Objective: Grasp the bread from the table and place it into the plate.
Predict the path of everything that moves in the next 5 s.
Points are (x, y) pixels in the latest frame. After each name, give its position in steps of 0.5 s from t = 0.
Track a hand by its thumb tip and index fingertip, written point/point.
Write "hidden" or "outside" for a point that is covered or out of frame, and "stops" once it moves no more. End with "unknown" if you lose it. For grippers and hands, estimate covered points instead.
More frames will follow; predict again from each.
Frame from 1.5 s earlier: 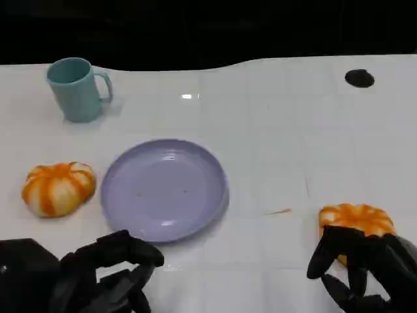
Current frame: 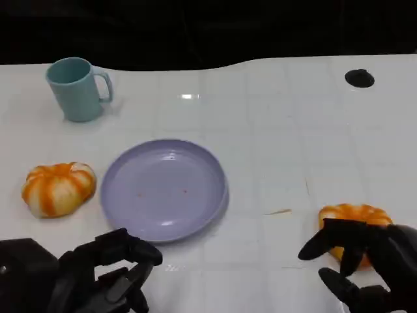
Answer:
orange-striped bread bun: (357, 235) (357, 235) (357, 235) (357, 235) (357, 235) (358, 226) (359, 215) (344, 202) (307, 186) (259, 170) (216, 168)
left black robot hand: (149, 264)/(159, 261) (151, 265)/(160, 262) (152, 266)/(162, 263) (154, 266)/(164, 263) (155, 265)/(166, 262) stops
right black robot hand: (321, 271)/(301, 256) (338, 276)/(311, 233) (356, 281)/(320, 209) (358, 279)/(322, 202) (354, 272)/(324, 210) (350, 258)/(326, 208) (345, 243)/(328, 203) (328, 229)/(315, 195) (291, 215)/(281, 184) (245, 199)/(237, 171) (205, 197)/(193, 170)

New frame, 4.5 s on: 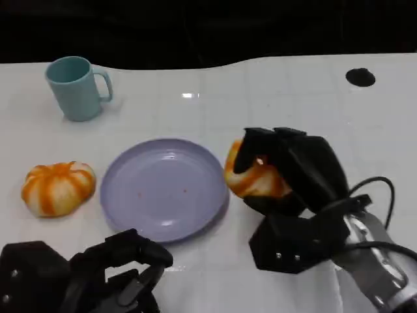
orange-striped bread bun: (259, 170) (216, 168) (194, 170) (182, 188) (179, 192) stops
right black robot hand: (245, 199)/(237, 171) (205, 197)/(193, 170) (184, 197)/(168, 170) (177, 203)/(152, 156) (190, 213)/(165, 164) (207, 224)/(185, 178) (241, 234)/(222, 202) (299, 244)/(283, 240) (340, 267)/(326, 270) (335, 270)/(321, 272) (331, 270)/(317, 272)

